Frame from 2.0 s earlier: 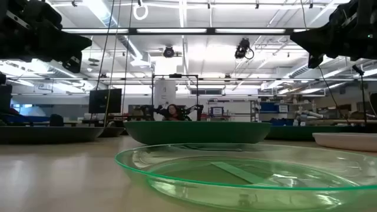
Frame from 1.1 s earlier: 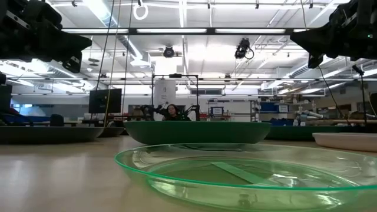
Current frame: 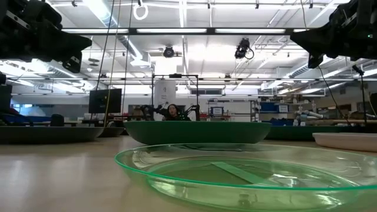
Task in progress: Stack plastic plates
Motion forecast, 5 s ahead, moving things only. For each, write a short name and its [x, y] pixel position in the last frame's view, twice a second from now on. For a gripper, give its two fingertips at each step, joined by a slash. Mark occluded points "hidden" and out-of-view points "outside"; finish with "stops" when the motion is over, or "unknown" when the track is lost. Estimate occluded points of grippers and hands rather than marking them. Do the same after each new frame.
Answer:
dark green plate: [197, 132] [197, 132] [197, 132] [197, 132] [197, 132] [197, 132] [197, 132] [197, 132] [197, 132] [197, 132] [205, 130]
robot's left gripper: [90, 44]/[89, 43] [90, 44]/[89, 43] [90, 44]/[89, 43] [90, 44]/[89, 43] [88, 18]/[88, 17] outside outside outside outside [113, 22]/[113, 21] [118, 25]/[117, 24]
robot's right gripper: [290, 36]/[290, 38] [290, 36]/[290, 38] [290, 36]/[290, 38] [290, 36]/[290, 37] [290, 36]/[290, 37] [299, 7]/[299, 8] [298, 4]/[297, 6] outside [279, 106]/[256, 101] [260, 138]/[243, 130] [256, 138]/[251, 136]

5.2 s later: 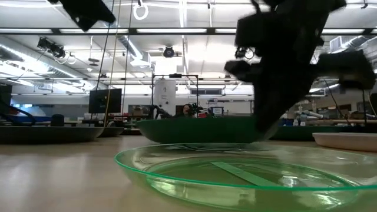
dark green plate: [209, 130] [196, 52] [196, 89] [196, 126] [205, 118] [214, 110] [282, 103] [295, 112] [296, 125] stops
light green opaque plate: hidden [196, 131] [196, 131] [196, 131] [205, 122] [214, 114] [282, 106] [296, 115] [296, 128] stops
dark grey plate: [44, 134] [44, 134] [44, 134] [44, 134] [44, 134] [44, 134] [44, 134] [44, 134] [44, 134] [45, 131] [50, 122]
robot's left gripper: [112, 14]/[112, 13] outside [92, 20]/[91, 19] [87, 24]/[86, 23] [88, 22]/[87, 21] [82, 17]/[81, 16] outside outside [77, 0]/outside [70, 95]/[63, 92] [53, 132]/[51, 136]
robot's right gripper: [265, 126]/[264, 126] [216, 52]/[216, 52] [205, 114]/[204, 114] [197, 115]/[196, 113] [203, 138]/[202, 134] [223, 107]/[223, 107] [280, 95]/[280, 95] [284, 122]/[285, 121] [273, 101]/[274, 99] [245, 56]/[244, 59] [249, 57]/[247, 60]

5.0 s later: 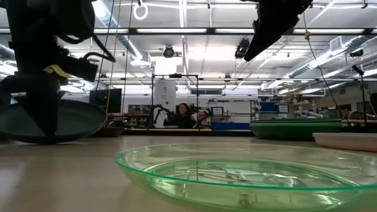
dark grey plate: [50, 122] [49, 135] [49, 135] [49, 135] [65, 126] [80, 117] [96, 108] [87, 124] [90, 128] stops
robot's left gripper: [53, 132]/[51, 136] [58, 125]/[55, 128] [76, 122]/[75, 123] [69, 141]/[68, 146] [65, 139]/[64, 139] [92, 92]/[92, 93] [108, 109]/[109, 110] [99, 125]/[100, 126] [102, 125]/[104, 128] [99, 127]/[102, 130] [97, 132]/[98, 136]
robot's right gripper: [249, 57]/[247, 60] [248, 59]/[247, 62] [250, 59]/[249, 62] [250, 59]/[249, 62] [251, 59]/[249, 62] [245, 55]/[245, 60] [251, 51]/[250, 57] [255, 49]/[254, 56] stops

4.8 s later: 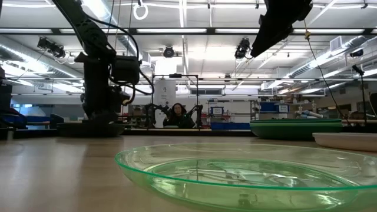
dark grey plate: [91, 128] [91, 127] [135, 106] [160, 80] [171, 63] [180, 47] [182, 40] [203, 43] [284, 80] [294, 99] [293, 107]
dark brown plate: [90, 132] [90, 131] [135, 110] [160, 83] [171, 65] [180, 49] [182, 43] [203, 45] [284, 82] [294, 101] [293, 109]
robot's left gripper: [97, 132]/[99, 136] [97, 132]/[98, 133] [128, 111]/[127, 113] [134, 82]/[131, 83] [137, 65]/[133, 66] [158, 41]/[156, 40] [160, 31]/[156, 31] [115, 15]/[100, 3] outside stops
robot's right gripper: [256, 49]/[254, 56] [254, 46]/[251, 51] [251, 3]/[237, 3] [227, 58]/[210, 36] [202, 66]/[190, 48] [204, 60]/[193, 40] [201, 53]/[197, 46] [218, 58]/[216, 52] [290, 87]/[289, 83] [293, 106]/[293, 102] [295, 115]/[294, 109]

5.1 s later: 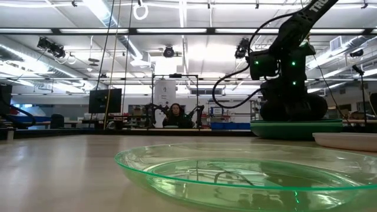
dark grey plate: [293, 109] [293, 112] [293, 118] stops
dark brown plate: [293, 111] [293, 113] [293, 119] stops
pale pink plate: [359, 142] [359, 142] [359, 142] [359, 142] [359, 142] [359, 142] [359, 142] [359, 142] [354, 137] [341, 125] [314, 87]
robot's left gripper: outside outside outside outside outside outside outside outside outside outside [110, 39]/[103, 31]
robot's right gripper: [293, 116]/[292, 110] [295, 121]/[293, 114] [288, 110]/[288, 101] [287, 105]/[302, 103] [281, 120]/[291, 119] [281, 124]/[289, 123] [269, 93]/[275, 93] [326, 117]/[334, 116] [344, 148]/[351, 143] [340, 128]/[340, 128] [325, 80]/[325, 80]

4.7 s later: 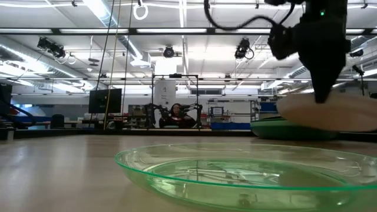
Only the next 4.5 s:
pale pink plate: [331, 112] [303, 71] [289, 94] [294, 115] [294, 120] stops
robot's left gripper: outside [116, 54]/[115, 51] [127, 72]/[127, 72] [140, 71]/[144, 70] [145, 72]/[149, 72] [145, 73]/[148, 72] [144, 70]/[147, 69] [138, 78]/[139, 77] [116, 85]/[98, 78] outside
robot's right gripper: [321, 102]/[321, 102] [305, 65]/[305, 65] [291, 95]/[291, 95] [296, 116]/[296, 116] [293, 120]/[292, 120] [288, 112]/[287, 111] [286, 93]/[285, 93] [290, 89]/[290, 89] [354, 55]/[355, 57] outside

